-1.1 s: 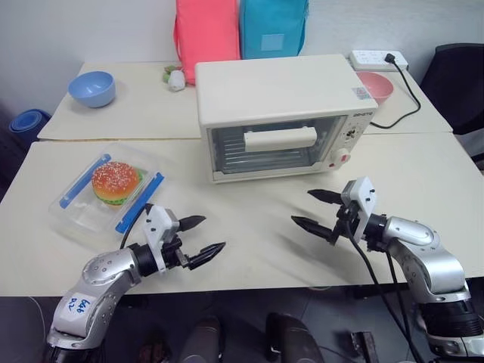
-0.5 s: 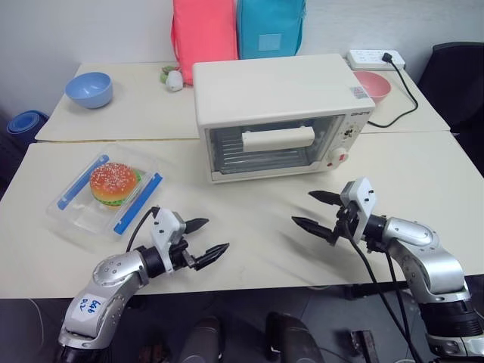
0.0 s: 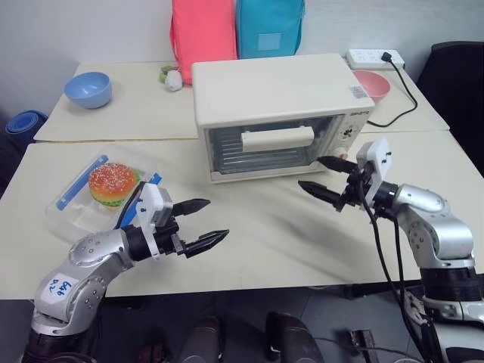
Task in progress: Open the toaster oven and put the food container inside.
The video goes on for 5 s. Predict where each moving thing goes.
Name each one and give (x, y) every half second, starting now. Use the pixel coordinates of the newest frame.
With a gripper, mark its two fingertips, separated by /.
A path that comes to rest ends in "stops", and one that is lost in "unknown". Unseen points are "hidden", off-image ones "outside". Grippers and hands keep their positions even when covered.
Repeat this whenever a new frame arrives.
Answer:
glass toaster oven door with white handle: (271, 147) (271, 149) (272, 158) (271, 168) (271, 187) (270, 205) stops
clear food container with blue clips: (107, 191) (107, 191) (107, 191) (107, 191) (107, 191) (107, 191) (107, 191) (106, 191) (102, 192) (105, 198) (133, 206)
toy hamburger with sesame bun: (114, 184) (114, 184) (114, 184) hidden hidden (114, 184) (114, 184) (113, 184) (110, 184) (112, 193) (140, 204)
left gripper: (211, 201)/(230, 231) (208, 175)/(226, 205) (201, 133)/(217, 151) (220, 145)/(225, 148) (228, 183)/(232, 186) (203, 212)/(209, 213) (113, 218)/(136, 209) (43, 233)/(67, 208) (62, 229)/(76, 215) (76, 231)/(78, 222) (103, 226)/(96, 216)
right gripper: (316, 159)/(298, 181) (311, 142)/(293, 168) (301, 158)/(284, 187) (306, 167)/(291, 198) (337, 178)/(324, 210) (342, 180)/(330, 215) (303, 176)/(300, 212) (277, 176)/(280, 213) (282, 180)/(282, 216) (291, 182)/(289, 218) (303, 183)/(300, 219)

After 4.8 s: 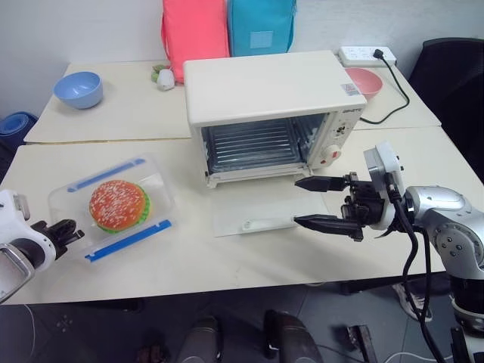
glass toaster oven door with white handle: (270, 205) (270, 205) (270, 205) (270, 205) (270, 205) (270, 205) (270, 205) (270, 205) (270, 205) (266, 205) (262, 157)
clear food container with blue clips: (112, 207) (164, 205) (216, 203) (258, 202) (260, 202) (258, 202) (257, 179) (257, 146) stops
toy hamburger with sesame bun: (119, 206) (172, 202) (225, 199) (259, 199) (256, 200) (255, 200) (255, 178) (256, 144) (256, 139) stops
left gripper: (82, 234)/(75, 223) (133, 214)/(129, 206) (183, 195)/(182, 189) (225, 170)/(224, 166) (209, 180)/(210, 186) (212, 226)/(213, 230) (228, 214)/(229, 217) (237, 173)/(239, 175) (180, 162)/(186, 193) (152, 157)/(154, 199) (149, 147)/(151, 189)
right gripper: (294, 183)/(293, 219) (315, 184)/(311, 220) (336, 185)/(329, 221) (352, 190)/(341, 225) (341, 212)/(335, 235) (302, 246)/(300, 252) (285, 213)/(285, 216) (275, 169)/(274, 171) (305, 206)/(304, 209) (310, 220)/(309, 222) (327, 165)/(327, 168)

